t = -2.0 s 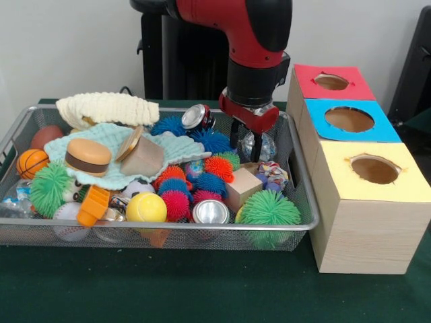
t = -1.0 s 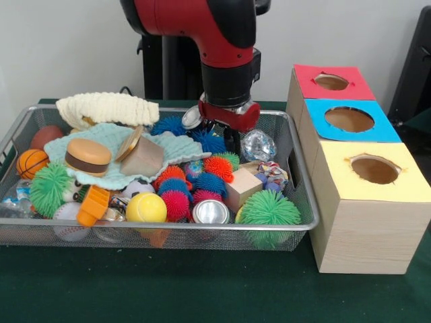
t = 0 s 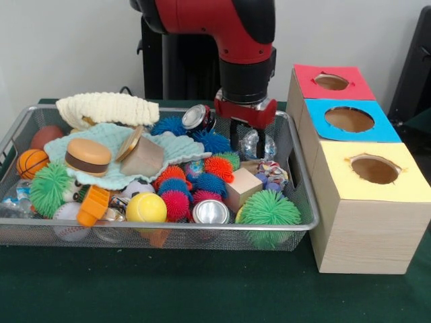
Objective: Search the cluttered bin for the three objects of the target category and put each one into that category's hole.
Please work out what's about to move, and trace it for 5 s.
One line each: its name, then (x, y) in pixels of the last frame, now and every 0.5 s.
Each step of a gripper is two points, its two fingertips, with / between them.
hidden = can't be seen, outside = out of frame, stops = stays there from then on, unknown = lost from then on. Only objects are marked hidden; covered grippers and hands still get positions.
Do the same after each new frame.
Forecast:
gripper: (247, 154)/(239, 152) (266, 155)/(246, 149) (264, 150)/(244, 145) (255, 131)/(234, 126) (263, 126)/(242, 122) (257, 143)/(237, 140) (256, 146)/(238, 147) (259, 143)/(241, 146) (265, 150)/(248, 153) (279, 158)/(261, 162) (279, 158)/(261, 162)

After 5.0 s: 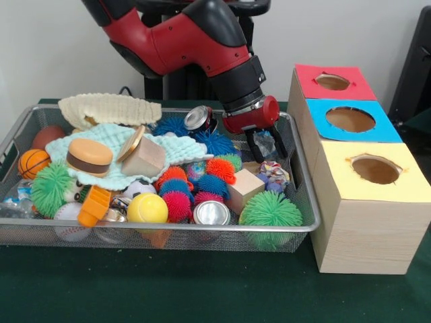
crushed clear plastic bottle: (263, 145) (264, 141) (257, 143) (253, 143) stops
gripper: (279, 158)/(261, 162) (277, 154)/(259, 156) (274, 132)/(255, 134) (270, 122)/(250, 124) (273, 121)/(252, 123) (279, 118)/(259, 118) (279, 111)/(259, 110) (276, 110)/(256, 108) (272, 105)/(253, 103) (270, 90)/(250, 87) (280, 82)/(260, 79)

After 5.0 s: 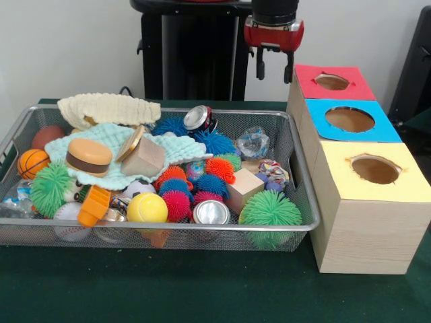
gripper: (281, 81)/(261, 79) (283, 76)/(264, 73) (273, 77)/(255, 74) (267, 85)/(249, 80) (261, 98)/(244, 94) (257, 107)/(240, 102) (255, 109)/(238, 104) (255, 114)/(238, 108) (254, 115)/(237, 108) (256, 97)/(238, 91) (255, 97)/(237, 90)

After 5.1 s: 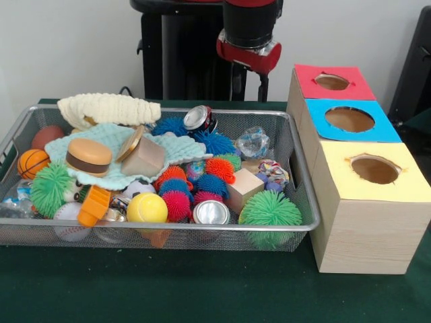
gripper: (255, 100)/(236, 93) (249, 130)/(229, 122) (244, 172)/(222, 164) (256, 174)/(232, 166) (264, 152)/(241, 145) (260, 144)/(239, 138) (259, 135)/(238, 130) (250, 127)/(249, 127) (261, 138)/(241, 134) (264, 137)/(244, 135) (270, 136)/(250, 135)

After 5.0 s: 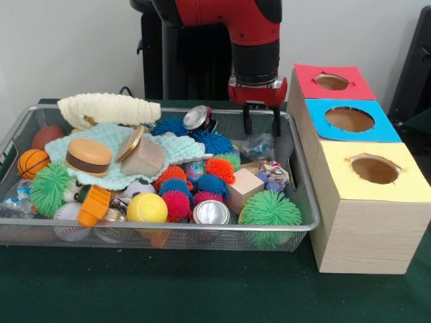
crushed clear plastic bottle: (257, 148) (257, 147) (257, 148) (259, 148) (259, 147) (257, 136) (256, 120) (258, 111) (261, 104) (265, 108) (265, 151)
gripper: (270, 136)/(249, 135) (268, 157)/(248, 156) (262, 160)/(252, 159) (265, 160)/(258, 160) (265, 159)/(258, 158) (260, 138)/(253, 137) (262, 127)/(254, 125) (263, 118)/(256, 116) (267, 110)/(260, 109) (273, 102)/(268, 101) (290, 98)/(290, 98)

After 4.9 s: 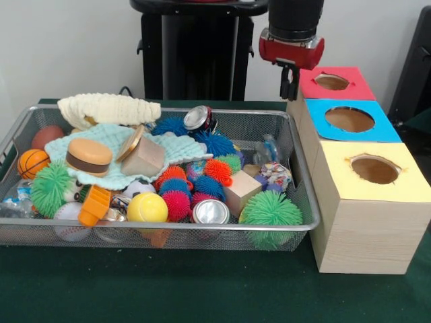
crushed clear plastic bottle: (267, 151) (253, 149) (251, 149) (251, 149) (250, 149) (247, 149) (229, 144) (229, 145) (234, 144) stops
gripper: (286, 98)/(286, 98) (292, 95)/(292, 95) (286, 108)/(286, 108) (268, 127)/(268, 127) (269, 136)/(251, 128) (262, 143)/(244, 135) (236, 151)/(221, 142) (237, 153)/(222, 143) (239, 148)/(237, 147) (244, 146)/(244, 146) (248, 146)/(248, 146)

